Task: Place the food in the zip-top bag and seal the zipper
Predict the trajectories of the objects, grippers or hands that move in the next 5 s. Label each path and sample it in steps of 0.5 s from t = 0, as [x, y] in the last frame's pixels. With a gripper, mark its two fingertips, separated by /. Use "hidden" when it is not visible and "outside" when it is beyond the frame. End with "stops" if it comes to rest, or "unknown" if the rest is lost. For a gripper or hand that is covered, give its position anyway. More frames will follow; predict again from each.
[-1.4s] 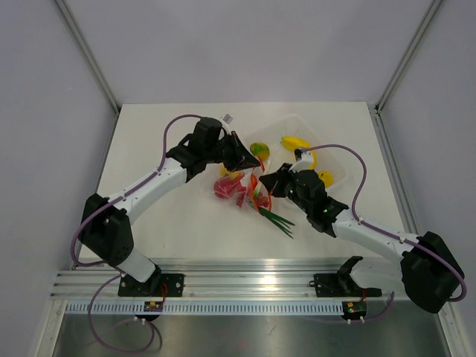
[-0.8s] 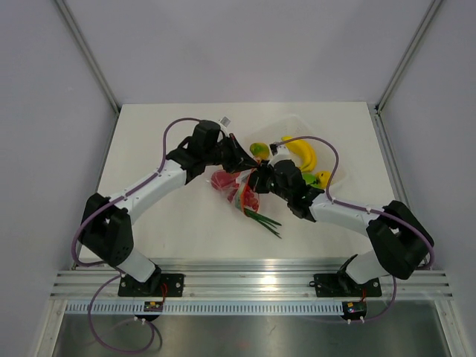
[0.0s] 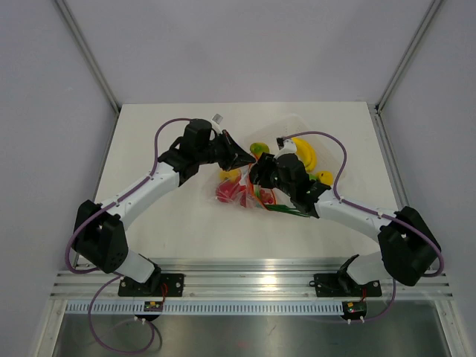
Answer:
clear zip-top bag with orange zipper: [242, 185] [236, 184] [230, 184] [224, 184] [233, 191] [233, 191] [233, 191] [233, 190] [232, 189] [231, 189] [227, 187]
green onion: [269, 206] [262, 206] [254, 205] [249, 205] [261, 203] [262, 203] [262, 203] [261, 202] [251, 204] [240, 202] [234, 198]
yellow pear: [324, 178] [324, 178] [324, 178] [324, 178] [324, 178] [324, 178] [324, 178] [323, 177] [322, 173] stops
orange-green mango: [260, 151] [260, 151] [260, 151] [260, 151] [260, 151] [260, 151] [260, 151] [260, 150] [272, 151] [280, 144] [280, 147]
red tomato: [237, 185] [232, 184] [227, 183] [222, 182] [229, 189] [229, 190] [229, 190] [229, 189] [229, 187] [235, 187] [226, 185]
red marbled meat: [227, 191] [220, 189] [213, 187] [206, 189] [218, 202] [219, 202] [219, 201] [219, 199] [217, 199] [213, 198] [209, 195]
yellow bell pepper: [230, 174] [222, 174] [215, 173] [206, 174] [214, 183] [214, 183] [214, 183] [215, 182] [215, 180] [214, 179] [212, 176]
robot's left gripper: [255, 159]/[255, 159] [255, 159]/[255, 159] [254, 164]/[254, 164] [251, 166]/[251, 166] stops
robot's right gripper: [245, 172]/[255, 173] [253, 174]/[262, 175] [250, 182]/[250, 182] [233, 180]/[233, 180] [246, 175]/[255, 176] [268, 186]/[282, 192] [274, 204]/[283, 216] [269, 201]/[275, 212] [271, 201]/[272, 202] [256, 191]/[256, 192] [245, 185]/[245, 185]

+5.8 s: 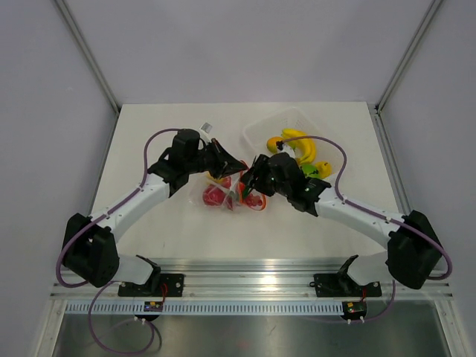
clear zip-top bag with orange zipper: [228, 187] [235, 185] [237, 185] [239, 184] [247, 179] [245, 178] [243, 178] [253, 175] [246, 185] [250, 186] [254, 186]
green onion: [234, 193] [246, 197] [251, 195] [256, 192] [257, 176] [254, 177] [251, 187] [257, 187] [251, 201] [255, 202] [257, 203]
red tomato: [232, 184] [243, 183] [244, 181] [245, 180] [249, 175] [247, 174] [247, 172] [256, 168] [251, 178] [255, 178] [258, 179]
red marbled meat: [214, 195] [220, 196] [222, 197] [224, 197] [244, 199] [242, 202] [233, 202] [244, 202] [233, 209] [236, 210] [238, 210]
yellow bell pepper: [214, 176] [221, 178] [223, 178] [223, 178] [237, 181] [234, 183] [231, 180] [250, 180] [231, 183] [233, 182] [236, 181]
robot's left gripper: [246, 166]/[246, 166] [246, 161]/[246, 161] [246, 158]/[246, 158] [245, 158]/[245, 158] [240, 158]/[240, 158] [232, 153]/[232, 153] [236, 151]/[236, 151] [244, 158]/[244, 158] [245, 168]/[245, 168] [252, 172]/[252, 172] [256, 167]/[256, 167]
robot's right gripper: [240, 178]/[251, 183] [262, 177]/[275, 182] [277, 192]/[286, 198] [275, 189]/[281, 195] [271, 179]/[271, 179] [262, 156]/[262, 156] [265, 159]/[265, 159] [268, 163]/[268, 163] [274, 175]/[274, 175] [280, 177]/[280, 177] [284, 172]/[291, 172]

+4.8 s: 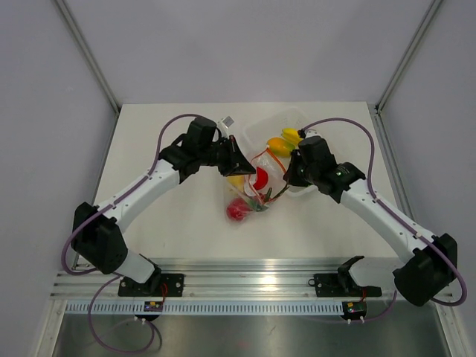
yellow pear: hidden hidden hidden hidden hidden [322, 170] hidden [322, 170] [323, 169] [323, 164] [310, 145]
red marbled meat: [238, 210] [236, 209] [236, 209] [235, 209] [231, 208] [227, 211] [234, 217] [230, 211] stops
yellow bell pepper: [236, 181] [238, 180] [240, 181] [240, 183] [238, 181] [227, 185] [232, 190] [234, 183] stops
robot's left gripper: [255, 171]/[255, 171] [257, 166]/[257, 166] [257, 166]/[257, 166] [256, 166]/[256, 166] [254, 168]/[254, 168] [253, 170]/[253, 170] [249, 169]/[249, 169] stops
robot's right gripper: [285, 177]/[285, 177] [287, 173]/[298, 173] [272, 192]/[284, 189] [265, 197]/[270, 195] [263, 193]/[263, 193] [257, 190]/[258, 190] [267, 172]/[288, 169] [310, 157]/[329, 160] [318, 165]/[332, 166] [326, 165]/[326, 165] [319, 142]/[319, 142]

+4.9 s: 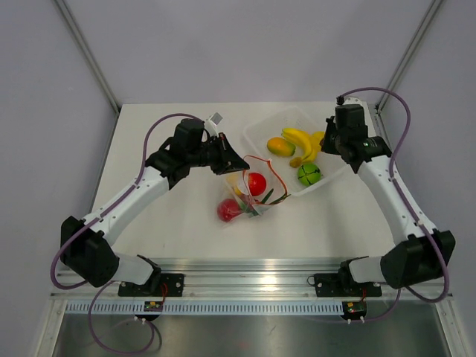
yellow pear: [321, 141] [264, 163] [247, 193] [243, 201] [243, 202] [243, 202] [243, 202] [242, 203] [241, 203] [242, 202] [240, 197]
small green watermelon: [309, 174] [309, 174] [309, 174] [309, 174] [306, 172] [308, 158] [281, 167] [263, 175] [261, 181] [265, 190] [261, 188]
robot's right gripper: [325, 144]/[325, 144] [273, 164]/[273, 164] [253, 177]/[272, 173] [299, 160]/[321, 163] [297, 172]/[319, 174] [299, 159]/[321, 161] [273, 167]/[295, 164] [249, 178]/[270, 175] [252, 169]/[273, 167] [270, 168]/[286, 166] [272, 176]/[273, 176]

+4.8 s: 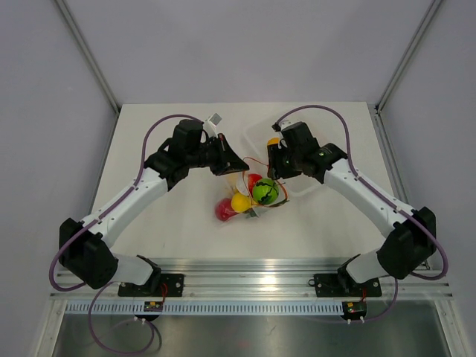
clear zip-top bag with orange zipper: [249, 190] [247, 181] [245, 173] [246, 171] [246, 171] [244, 173] stops
green onion: [254, 209] [247, 201] [239, 193] [238, 190] [237, 189] [232, 188] [228, 186] stops
yellow pear: [242, 202] [239, 192] [236, 182] [238, 183] hidden [236, 182] stops
small green watermelon: [265, 191] [257, 185] [249, 179] hidden hidden [244, 170] [247, 162] stops
red tomato: [253, 184] [257, 181] [261, 177] hidden hidden [260, 178] [259, 181] [259, 185] stops
red marbled meat: [227, 210] [228, 200] [229, 190] [232, 189] [233, 190] [229, 189] [227, 190] [227, 193] stops
yellow bell pepper: [235, 182] hidden hidden [267, 182] [268, 182] [267, 184] [265, 190] [265, 195] stops
robot's left gripper: [248, 167]/[248, 167] [244, 152]/[244, 152] [221, 145]/[234, 147] [258, 174]/[269, 182] [260, 175]/[266, 179] [251, 174]/[251, 174] [250, 172]/[250, 172] [251, 175]/[251, 175] [251, 176]/[251, 176] [252, 175]/[252, 175] [252, 160]/[259, 165]
robot's right gripper: [269, 175]/[280, 172] [268, 173]/[268, 173] [263, 167]/[263, 167] [260, 165]/[260, 165] [259, 165]/[259, 165] [257, 163]/[263, 166] [269, 167]/[282, 163] [269, 166]/[283, 154] [260, 163]/[267, 155] [259, 162]/[264, 155] [263, 159]/[263, 159]

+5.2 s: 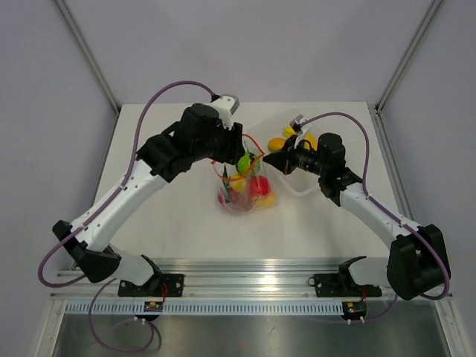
green onion: [228, 186] [228, 187] [231, 189] [234, 190] [230, 185] [226, 179] stops
yellow pear: [238, 182] [238, 182] [239, 182] [241, 183] [239, 176] [238, 170] [239, 171] [241, 173] stops
red tomato: [259, 186] [259, 185] [260, 183] [260, 179] [261, 176] [259, 176] [260, 178] [260, 179] [259, 184] stops
red marbled meat: [228, 197] [228, 197] [228, 199] [228, 197] [227, 186] [232, 181] stops
yellow bell pepper: [266, 198] [265, 196] [264, 191] [262, 185] [264, 183] [268, 184] [268, 187] [269, 189] [270, 192] stops
robot's left gripper: [230, 147]/[244, 151] [224, 167]/[228, 167] [228, 182]/[234, 183] [246, 185]/[246, 185] [248, 171]/[248, 171] [231, 146]/[246, 149] [240, 141]/[252, 152] [256, 158]/[262, 165] [251, 167]/[251, 167] [256, 165]/[256, 165] [257, 166]/[257, 166]
robot's right gripper: [265, 157]/[265, 157] [265, 156]/[265, 156] [265, 156]/[265, 156] [265, 156]/[265, 156] [267, 156]/[267, 156] [265, 156]/[265, 156] [267, 159]/[267, 159] [268, 158]/[268, 158] [272, 160]/[282, 151] [270, 174]/[279, 163] [262, 168]/[268, 160]

